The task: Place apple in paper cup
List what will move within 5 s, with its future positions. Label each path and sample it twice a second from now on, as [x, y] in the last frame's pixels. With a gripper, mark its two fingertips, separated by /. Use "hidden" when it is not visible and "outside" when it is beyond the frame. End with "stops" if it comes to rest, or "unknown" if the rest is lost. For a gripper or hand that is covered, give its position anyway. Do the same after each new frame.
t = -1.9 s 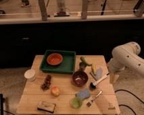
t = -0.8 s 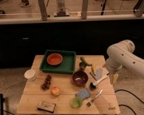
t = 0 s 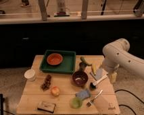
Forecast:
robot's right gripper: [113, 84]/[101, 70] [112, 83]/[98, 71] [111, 82]/[95, 71] [109, 81]/[93, 72] [107, 80]/[91, 72] [106, 79]/[89, 72] [104, 78]/[87, 72] [101, 78]/[84, 73] [98, 78]/[80, 74] [95, 77]/[77, 75] [92, 77]/[75, 76]

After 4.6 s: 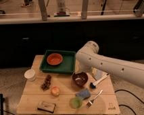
robot's right gripper: [94, 77]/[77, 75] [92, 77]/[74, 76] [88, 78]/[71, 78] [85, 78]/[68, 80] [80, 79]/[63, 82] [76, 79]/[59, 83] [72, 80]/[56, 85] [70, 80]/[54, 85] [68, 81]/[53, 87] [67, 83]/[53, 89] [67, 84]/[53, 91]

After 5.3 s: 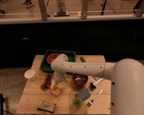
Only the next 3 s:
red-yellow apple: [55, 91] [55, 91] [55, 91] [56, 89] [56, 87] [56, 85] [57, 83]
robot's right gripper: [66, 85]/[52, 91] [63, 86]/[48, 92] [63, 89]/[48, 93] [61, 94]/[49, 97] [57, 95]/[54, 96] [56, 91]/[55, 92] [56, 88]/[55, 88]

